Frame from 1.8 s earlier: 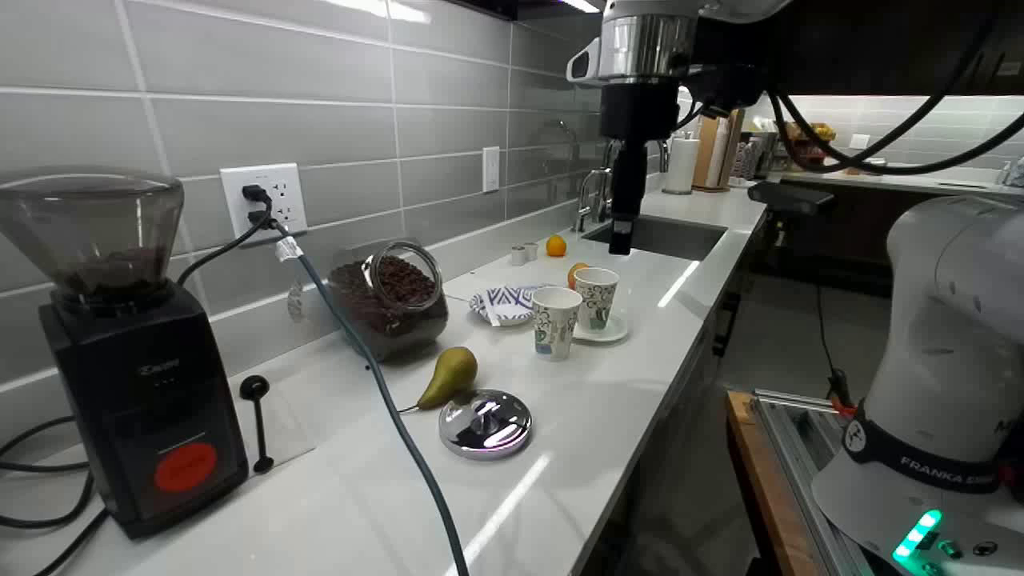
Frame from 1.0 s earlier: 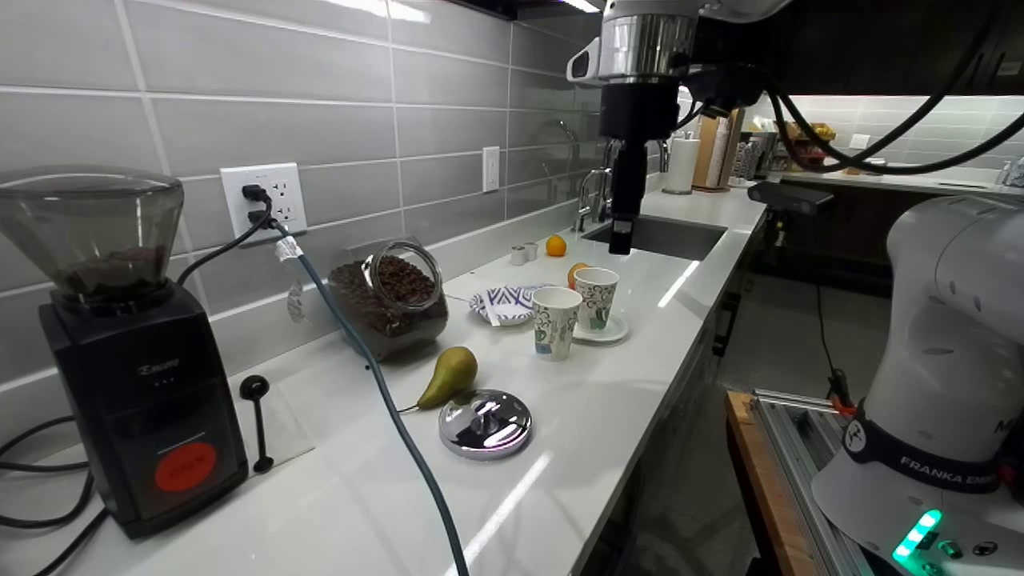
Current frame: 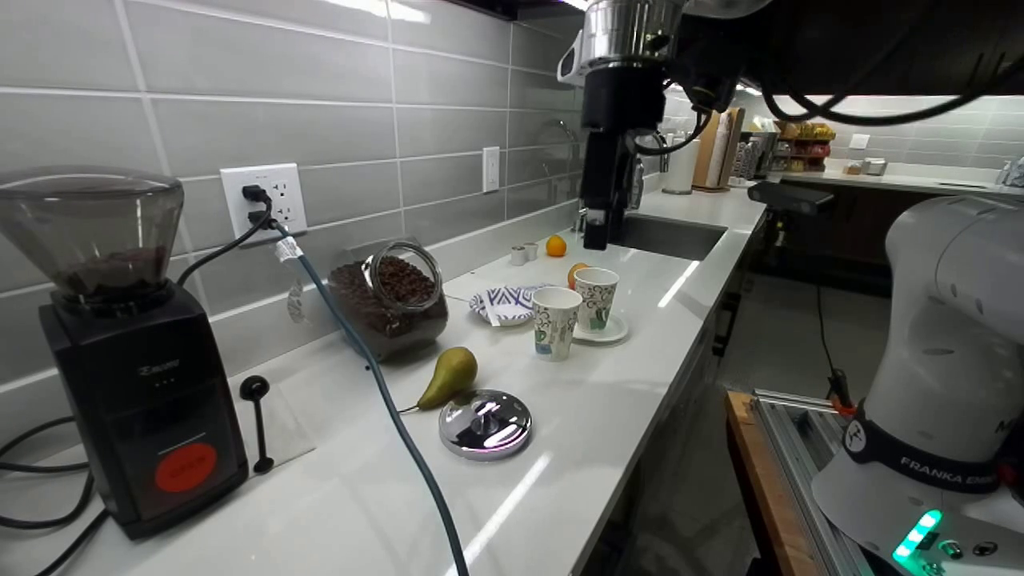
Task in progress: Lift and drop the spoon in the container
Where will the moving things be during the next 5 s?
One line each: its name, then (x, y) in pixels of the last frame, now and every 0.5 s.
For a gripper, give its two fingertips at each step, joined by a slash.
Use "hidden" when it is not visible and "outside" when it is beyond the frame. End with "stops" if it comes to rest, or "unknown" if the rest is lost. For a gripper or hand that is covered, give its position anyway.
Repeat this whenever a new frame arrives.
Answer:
gripper: (610, 240)/(594, 248) (540, 256)/(491, 253) (516, 305)/(457, 312) (516, 308)/(458, 317) (501, 294)/(440, 285) (490, 277)/(434, 256) (481, 274)/(425, 251) (440, 273)/(405, 254) (435, 288)/(404, 273) (423, 294)/(399, 282) (424, 296)/(398, 284)

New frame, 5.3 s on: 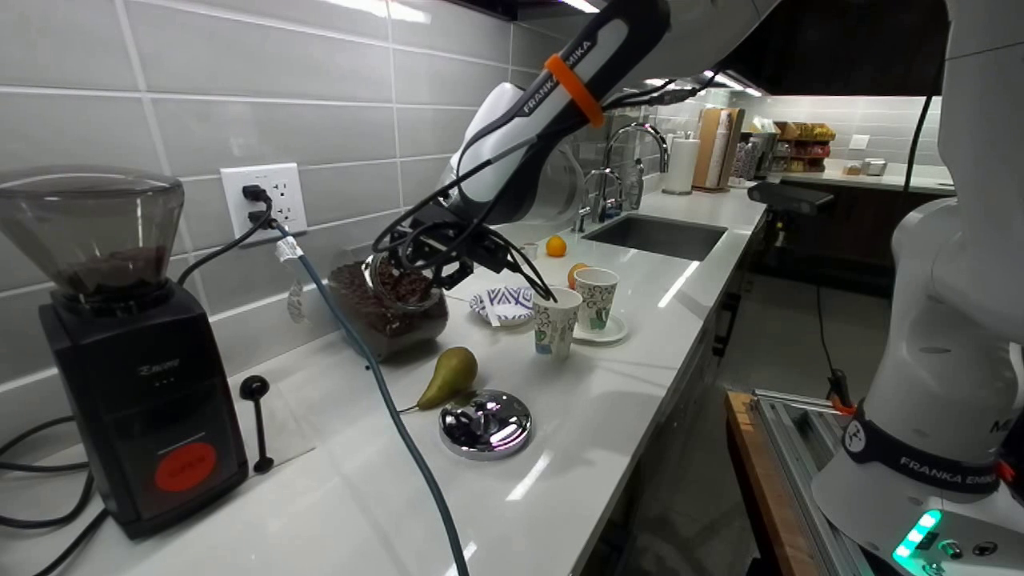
metal spoon: (378, 274) (377, 275) (376, 277) (377, 279) (379, 283) (382, 284) (389, 286) (400, 287) (401, 279) stops
gripper: (420, 298)/(395, 286) (406, 300)/(386, 291) (397, 298)/(395, 297) (397, 296)/(395, 295) (387, 285)/(385, 283) (394, 286)/(392, 285) (402, 284)/(401, 282) (416, 288)/(415, 287) (418, 273)/(417, 272) stops

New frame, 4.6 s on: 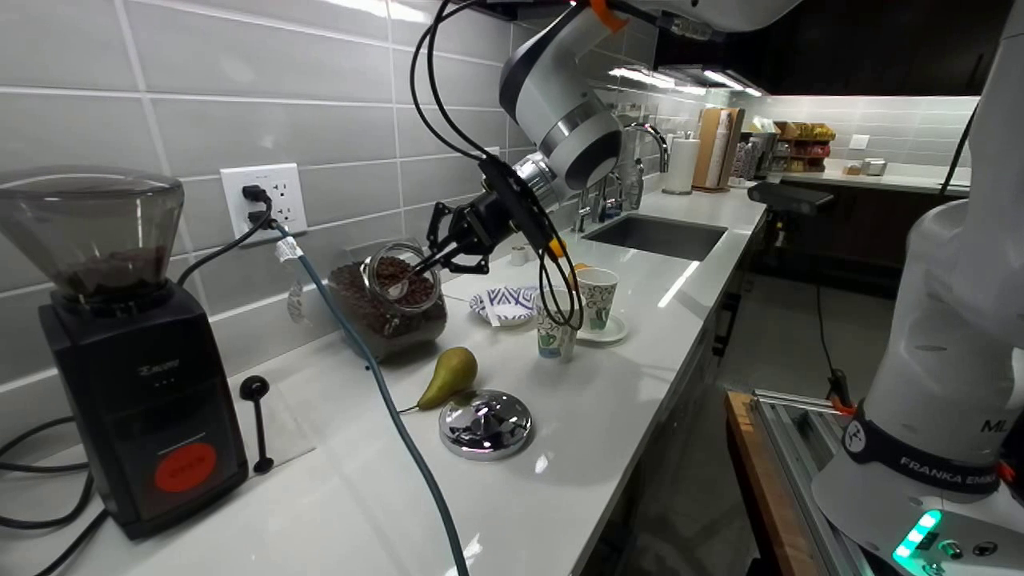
gripper: (419, 275)/(417, 273) (416, 277)/(415, 275) (419, 263)/(418, 261) (420, 260)/(419, 258) (421, 261)/(419, 259) (424, 280)/(423, 278) (412, 285)/(411, 283) (408, 295)/(406, 293) stops

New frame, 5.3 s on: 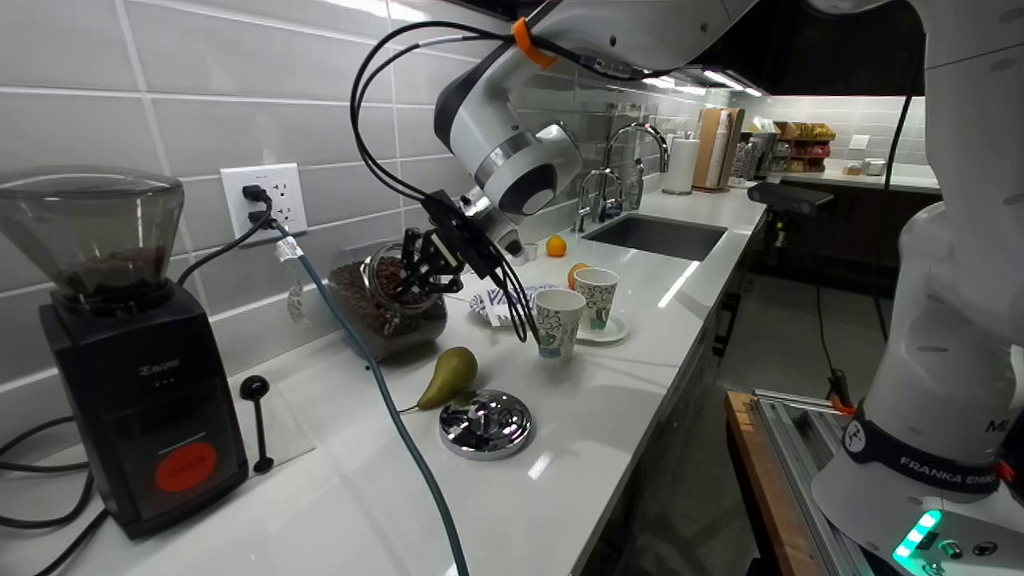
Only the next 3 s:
gripper: (401, 294)/(398, 291) (408, 300)/(386, 275) (422, 302)/(386, 263) (410, 278)/(390, 255) (432, 272)/(431, 270) (525, 316)/(502, 307) (566, 357)/(526, 356)

